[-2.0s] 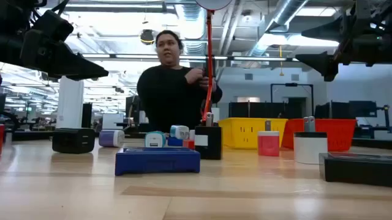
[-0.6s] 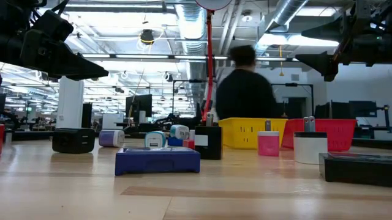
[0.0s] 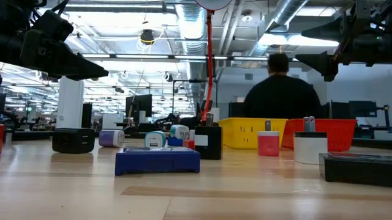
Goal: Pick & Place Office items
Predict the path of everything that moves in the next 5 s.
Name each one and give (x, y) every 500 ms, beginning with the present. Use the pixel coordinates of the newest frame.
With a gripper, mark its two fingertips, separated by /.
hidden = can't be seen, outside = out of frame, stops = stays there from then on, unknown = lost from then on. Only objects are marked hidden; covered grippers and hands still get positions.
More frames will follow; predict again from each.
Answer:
white and black charger: (311, 145) (311, 145) (311, 145) (311, 145) (311, 145) (311, 145) (311, 145) (311, 145) (317, 96) hidden hidden
robot's left gripper: (108, 75)/(104, 73) (108, 75)/(104, 73) (111, 62)/(108, 57) (111, 60)/(108, 55) (112, 59)/(108, 54) (112, 60)/(108, 55) (111, 62)/(108, 57) (111, 65)/(108, 61) stops
robot's right gripper: (301, 36)/(295, 57) (301, 36)/(295, 57) (297, 56)/(294, 67) (295, 57)/(296, 67) (290, 35)/(280, 49) (312, 79)/(292, 93) (315, 135)/(297, 135) (313, 144)/(300, 142) (317, 88)/(311, 92) (302, 89)/(304, 89) (296, 122)/(299, 122)

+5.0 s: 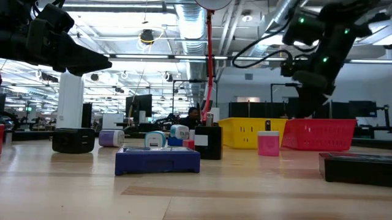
pink charger: (268, 142) (268, 142) (268, 142) (268, 142) (268, 142) (268, 142) (268, 142) (268, 142) (268, 142) (289, 107) (300, 103)
robot's right gripper: (296, 122)/(299, 122) (298, 132)/(301, 132) (301, 135)/(305, 135) (268, 93)/(270, 97) (259, 25)/(252, 44) (258, 62)/(246, 83) (261, 97)/(257, 105) (266, 142)/(262, 137) (269, 143)/(267, 141) (297, 90)/(295, 90) (294, 106)/(295, 106)

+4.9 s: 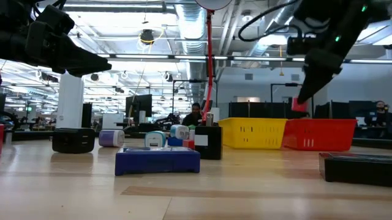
black digital timer: (361, 169) (361, 169) (361, 169) (361, 169) (361, 169) (361, 169) (361, 169) (361, 169) (360, 168) (358, 168) (354, 157)
robot's right gripper: (298, 103)/(299, 103) (293, 123)/(294, 122) (292, 136)/(292, 135) (292, 138)/(293, 133) (284, 99)/(286, 102) (301, 67)/(296, 83) (303, 45)/(293, 70) (329, 57)/(312, 78) (389, 149)/(357, 144) outside/(375, 163) (391, 187)/(362, 173)

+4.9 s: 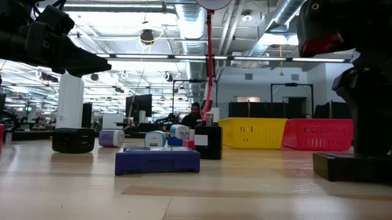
black digital timer: (357, 167) (341, 116) (271, 55) (240, 29) (231, 16) (230, 9) (230, 7) (230, 8) (229, 14) (222, 29) (207, 46)
robot's left gripper: (112, 69)/(108, 65) (113, 60)/(110, 54) (122, 40)/(112, 36) (183, 39)/(179, 35) (197, 14)/(188, 4) (219, 8)/(212, 3) outside outside (218, 1)/outside (215, 15)/(212, 14) (198, 44)/(198, 40)
robot's right gripper: outside/(363, 172) (369, 144)/(352, 142) (276, 53)/(271, 72) (242, 20)/(238, 42) (231, 4)/(226, 27) outside/(224, 19) outside/(227, 19) outside/(227, 21) outside/(227, 21) outside/(221, 30) (217, 37)/(210, 53)

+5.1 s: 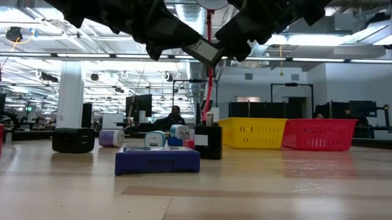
black digital timer: (203, 50) (205, 48) (205, 47) (226, 74) hidden hidden hidden hidden hidden hidden hidden
robot's left gripper: (197, 43)/(197, 39) (199, 43)/(200, 38) (200, 40)/(201, 35) (180, 48)/(179, 35) (155, 42)/(150, 27) (154, 46)/(148, 31) (150, 56)/(143, 39) (103, 77)/(65, 39) outside outside outside
robot's right gripper: (215, 37)/(209, 53) (212, 40)/(209, 53) (210, 49)/(209, 52) (230, 74)/(230, 76) (243, 130)/(242, 130) (246, 137)/(245, 137) (243, 116)/(243, 117) (236, 90)/(236, 92) stops

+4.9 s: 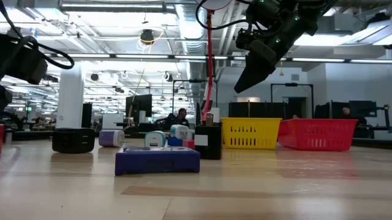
red digital timer: (1, 139) (1, 139) (1, 138) (50, 116) (126, 79) (168, 62) (178, 63) (180, 61) (185, 60) (189, 55) (186, 42)
robot's left gripper: outside outside outside (32, 135)/(29, 133) (137, 80)/(135, 76) (174, 79)/(172, 75) (181, 69)/(179, 65) (182, 74)/(181, 70) (184, 73)/(183, 68) (179, 66)/(175, 51) (175, 38)/(168, 18)
robot's right gripper: (235, 90)/(236, 92) (235, 91)/(237, 93) (235, 91)/(237, 93) (218, 65)/(219, 70) (217, 54)/(217, 62) (206, 42)/(203, 56) (194, 45)/(189, 69) (188, 43)/(187, 63) (188, 53)/(188, 57) (204, 50)/(204, 54) (196, 20)/(196, 25)

